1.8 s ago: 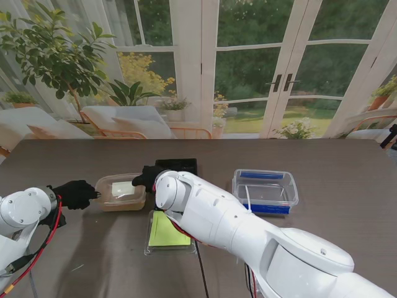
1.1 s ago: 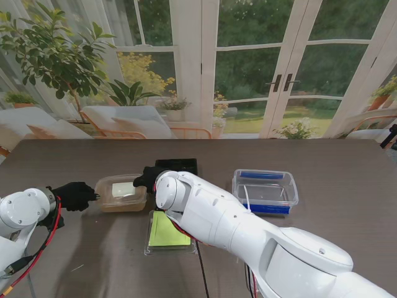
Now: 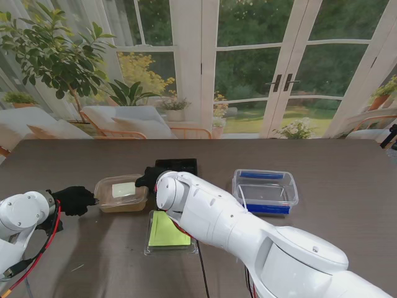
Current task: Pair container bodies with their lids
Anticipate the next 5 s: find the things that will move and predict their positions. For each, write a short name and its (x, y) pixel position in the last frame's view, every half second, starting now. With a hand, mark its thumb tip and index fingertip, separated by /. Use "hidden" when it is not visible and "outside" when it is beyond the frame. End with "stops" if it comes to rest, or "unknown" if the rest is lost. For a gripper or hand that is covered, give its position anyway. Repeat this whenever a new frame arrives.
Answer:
left hand: (98, 201)/(96, 199) (98, 202)/(96, 199) (97, 202)/(94, 200) (96, 203)/(94, 200) (96, 203)/(94, 199) (96, 204)/(94, 200) (96, 204)/(94, 200) (94, 202)/(92, 198) (92, 200)/(89, 197) (91, 197)/(88, 194) (96, 195)/(95, 190)
right hand: (135, 185)/(140, 180) (136, 184)/(141, 179) (138, 181)/(142, 176) (134, 184)/(139, 178) (131, 186)/(136, 180) (133, 189)/(138, 183) (133, 190)/(138, 184) (133, 191)/(138, 184) (132, 191)/(137, 186) (131, 192)/(137, 186) (133, 195)/(138, 190)

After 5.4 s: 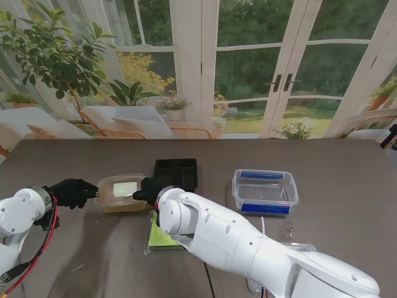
left hand: (99, 194)/(98, 189) (100, 195)/(99, 191) (100, 196)/(100, 192) (100, 195)/(99, 190) (100, 193)/(99, 187) (101, 194)/(100, 189) (104, 195)/(104, 190) (104, 195)/(105, 190) (104, 197)/(105, 192) (104, 198)/(105, 193) (102, 201)/(106, 194)
right hand: (133, 197)/(138, 191) (130, 198)/(137, 192) (131, 197)/(138, 191) (134, 193)/(141, 188) (136, 191)/(141, 184) (140, 189)/(142, 182) (143, 188)/(143, 181) (140, 189)/(140, 183) (141, 191)/(141, 185) (141, 193)/(141, 188) (142, 194)/(142, 189)

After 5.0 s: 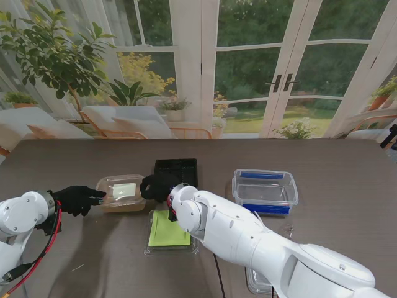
left hand: (102, 201)/(106, 194) (102, 202)/(107, 194) (102, 204)/(107, 195) (102, 206)/(107, 196) (101, 202)/(104, 198) (101, 199)/(104, 196) (102, 189)/(104, 186) (104, 185)/(107, 183) (105, 186)/(108, 183) (104, 189)/(107, 186) (102, 191)/(107, 187)
right hand: (142, 194)/(142, 189) (143, 195)/(143, 189) (144, 196)/(143, 191) (144, 197)/(143, 191) (143, 196)/(143, 190) (142, 192)/(142, 187) (137, 186)/(138, 180) (133, 182)/(134, 176) (132, 185)/(132, 179) (133, 188)/(133, 179) (135, 190)/(135, 179)

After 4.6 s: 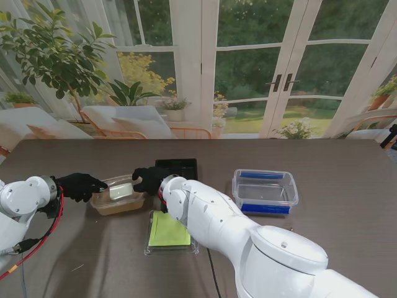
left hand: (104, 189)/(107, 186) (102, 192)/(107, 188) (101, 194)/(107, 189) (100, 195)/(106, 189) (98, 195)/(105, 190) (97, 192)/(103, 188) (97, 187)/(100, 184) (103, 184)/(106, 179) (114, 189)/(116, 181) (120, 198)/(122, 183) (127, 208)/(127, 189)
right hand: (133, 188)/(133, 178) (135, 190)/(136, 179) (137, 192)/(137, 181) (137, 192)/(138, 181) (138, 192)/(138, 181) (137, 191)/(138, 180) (137, 186)/(138, 175) (143, 178)/(144, 168) (160, 172)/(159, 164) (174, 172)/(177, 162) (179, 176)/(179, 167)

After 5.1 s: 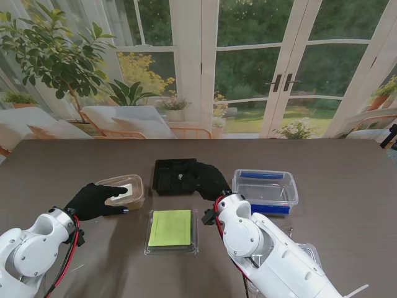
left hand: (128, 210)/(128, 191) (128, 213)/(128, 194) (126, 210)/(128, 193) (127, 207)/(130, 190) (128, 205)/(132, 189) (128, 206)/(134, 190) (130, 204)/(134, 189) (130, 204)/(132, 190) (130, 204)/(128, 193) (129, 204)/(126, 193) (127, 200)/(124, 190)
right hand: (180, 177)/(179, 168) (179, 180)/(178, 170) (179, 181)/(178, 171) (179, 181)/(178, 171) (179, 181)/(178, 171) (177, 180)/(177, 171) (177, 180)/(177, 171) (175, 181)/(176, 171) stops

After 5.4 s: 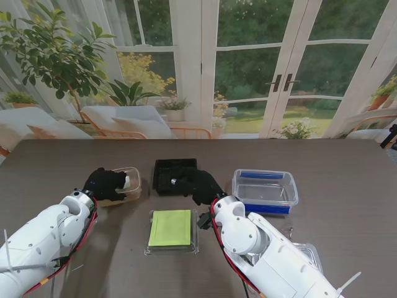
brown food container body: (116, 188) (115, 181) stops
clear lid with white label: (115, 184) (114, 177) stops
left hand: (127, 196)/(123, 186) (124, 189)/(121, 177) (120, 189)/(122, 171) (121, 193)/(121, 169) (126, 190)/(123, 164) (139, 181)/(136, 157) (152, 175)/(149, 153) (159, 177)/(156, 158) (168, 182)/(162, 165) (177, 186)/(169, 166) (172, 194)/(176, 172)
right hand: (172, 181)/(172, 171) (172, 181)/(172, 171) (172, 181)/(172, 171) (173, 182)/(173, 172) (176, 180)/(177, 171) (184, 175)/(185, 168) (197, 173)/(197, 168) (216, 178)/(213, 163) (226, 181)/(223, 165) stops

